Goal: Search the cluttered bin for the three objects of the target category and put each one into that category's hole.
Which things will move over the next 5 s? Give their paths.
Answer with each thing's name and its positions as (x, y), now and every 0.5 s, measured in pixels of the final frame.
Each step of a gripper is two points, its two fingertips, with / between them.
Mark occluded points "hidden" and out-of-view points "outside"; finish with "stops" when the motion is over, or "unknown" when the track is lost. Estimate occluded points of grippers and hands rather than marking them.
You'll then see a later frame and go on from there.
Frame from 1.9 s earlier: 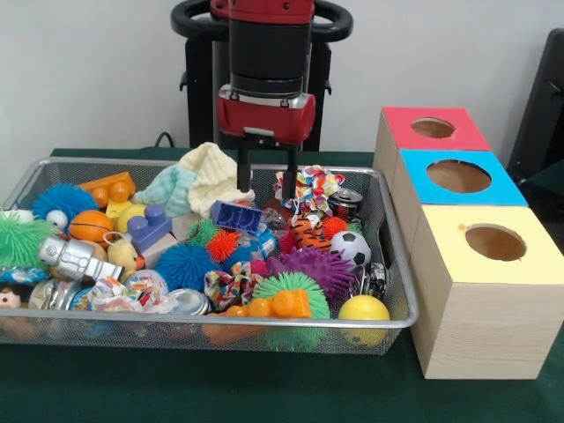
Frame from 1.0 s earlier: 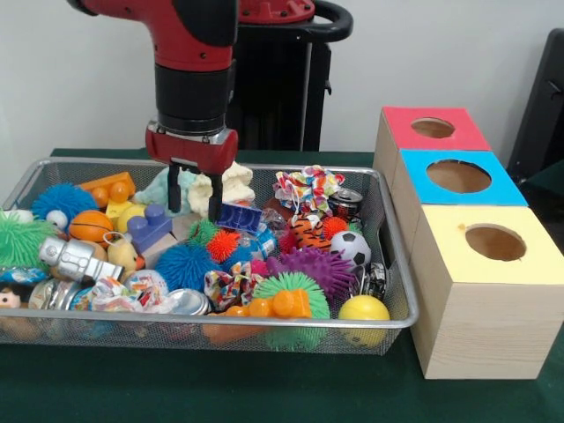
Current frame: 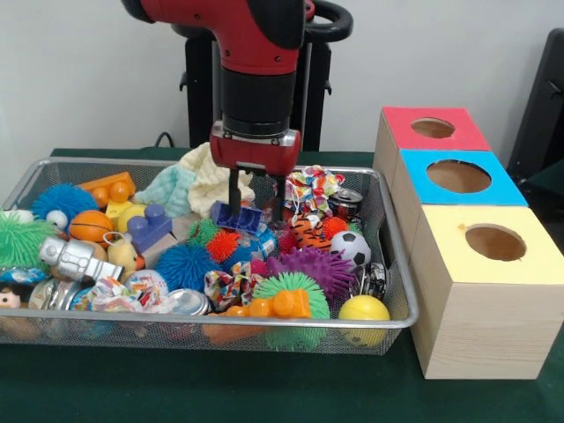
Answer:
crushed clear plastic bottle: (261, 234) (261, 234) (261, 233) (261, 232) (260, 226) (262, 223) (268, 217) (268, 223) (261, 231) stops
dark purple toy block: (236, 217) (235, 216) (230, 212) (232, 210) (231, 204) (234, 198) (239, 190) (234, 219) (228, 219) stops
crumpled multicoloured paper: (308, 190) (308, 190) (308, 190) (308, 190) (311, 190) (313, 189) (320, 188) stops
gripper: (266, 218)/(234, 214) (276, 227)/(245, 222) (257, 236)/(228, 228) (251, 241)/(224, 233) (250, 240)/(224, 232) (254, 231)/(228, 223) (279, 216)/(253, 208) (288, 220)/(263, 211) (280, 227)/(256, 217) stops

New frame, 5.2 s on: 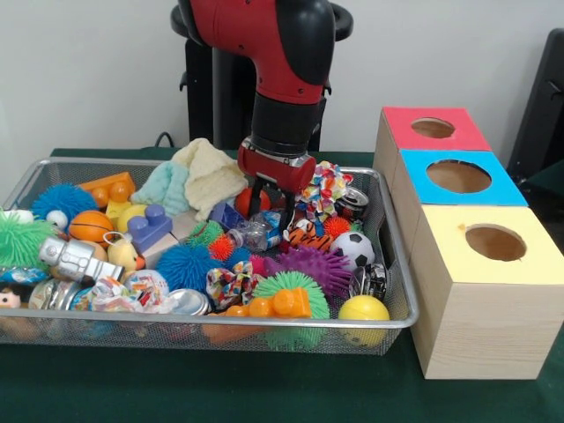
crushed clear plastic bottle: (259, 232) (259, 232) (270, 209) (293, 177) (322, 159) (375, 148) (415, 148) (443, 156) (455, 169) stops
gripper: (275, 228)/(254, 219) (274, 228)/(252, 218) (282, 212)/(260, 203) (309, 171)/(284, 163) (336, 156)/(308, 149) (386, 146)/(356, 141) (428, 146)/(398, 141) (451, 152)/(421, 148) (464, 170)/(435, 165) (465, 174)/(436, 169) (465, 175)/(435, 170)

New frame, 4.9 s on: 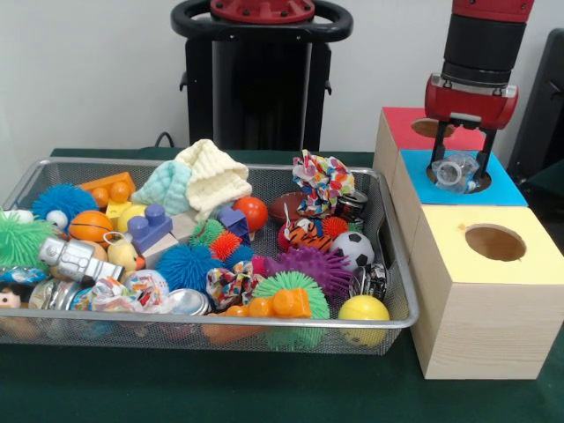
crushed clear plastic bottle: (457, 172) (456, 172) (455, 169) (457, 167) (466, 165) (463, 157) (462, 150) (461, 153) (451, 164) (434, 180) (434, 176)
gripper: (465, 175)/(435, 170) (465, 180)/(433, 173) (463, 183)/(431, 176) (464, 182)/(432, 175) (476, 175)/(444, 168) (479, 148)/(444, 140) (477, 144)/(441, 136) (478, 145)/(442, 138) (470, 153)/(433, 146) (448, 171)/(413, 163) (445, 169)/(411, 162)

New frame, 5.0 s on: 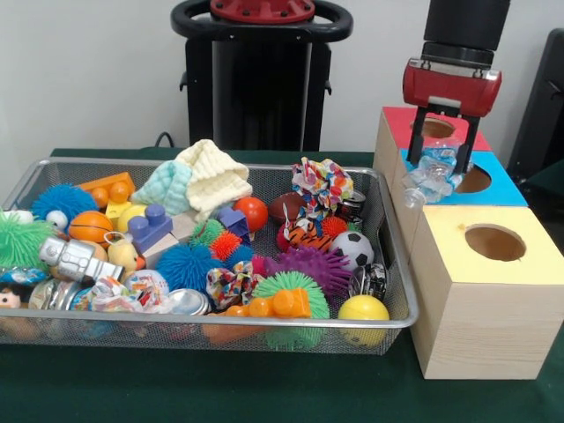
crushed clear plastic bottle: (434, 176) (459, 172) stops
gripper: (444, 170)/(410, 162) (469, 164)/(435, 157) (479, 162)/(445, 155) (478, 162)/(444, 156) (468, 150)/(434, 143) (461, 138)/(427, 131) (459, 133)/(426, 126) (462, 140)/(429, 132) (461, 144)/(428, 135) (464, 144)/(430, 135) (441, 136)/(441, 136)

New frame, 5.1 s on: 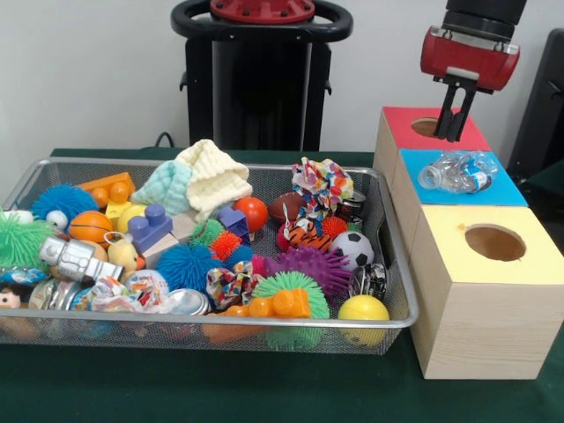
gripper: (440, 136)/(440, 136) (440, 138)/(440, 138) (439, 139)/(439, 139) (436, 146)/(436, 146) (437, 152)/(437, 152) (451, 153)/(451, 153) (452, 154)/(452, 154) (443, 160)/(443, 160) (426, 186)/(426, 186) (424, 192)/(424, 192) (430, 184)/(430, 184)

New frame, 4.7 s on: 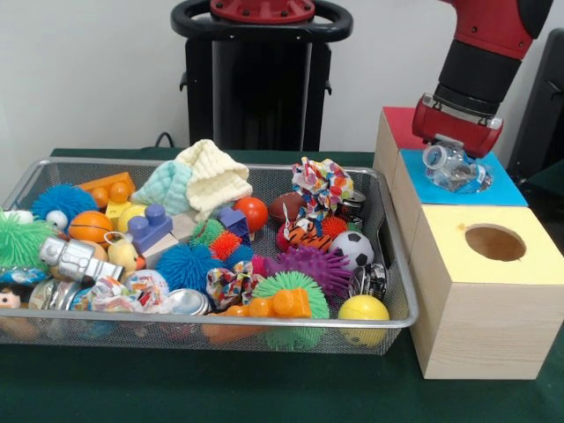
crushed clear plastic bottle: (457, 170) (462, 169) (469, 175) (463, 174) (465, 174) (478, 177) (470, 178) hidden hidden hidden hidden
gripper: (425, 191)/(425, 191) (436, 173)/(436, 173) (441, 157)/(441, 157) (446, 152)/(446, 152) (447, 154)/(447, 154) (463, 152)/(463, 152) (478, 144)/(478, 144) (479, 143)/(479, 143) (479, 143)/(479, 143) (444, 138)/(444, 138) (324, 133)/(324, 133)

